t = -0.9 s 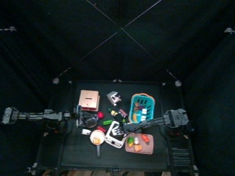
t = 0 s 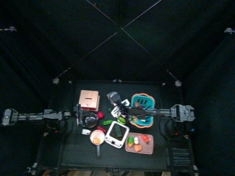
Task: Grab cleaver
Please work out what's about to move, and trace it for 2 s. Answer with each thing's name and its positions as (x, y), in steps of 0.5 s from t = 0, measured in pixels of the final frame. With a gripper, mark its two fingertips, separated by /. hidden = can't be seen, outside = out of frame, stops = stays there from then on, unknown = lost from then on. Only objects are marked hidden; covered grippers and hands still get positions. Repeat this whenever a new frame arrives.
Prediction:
right gripper: (112, 114)/(124, 102) (111, 109)/(123, 98) (112, 107)/(124, 96) stops

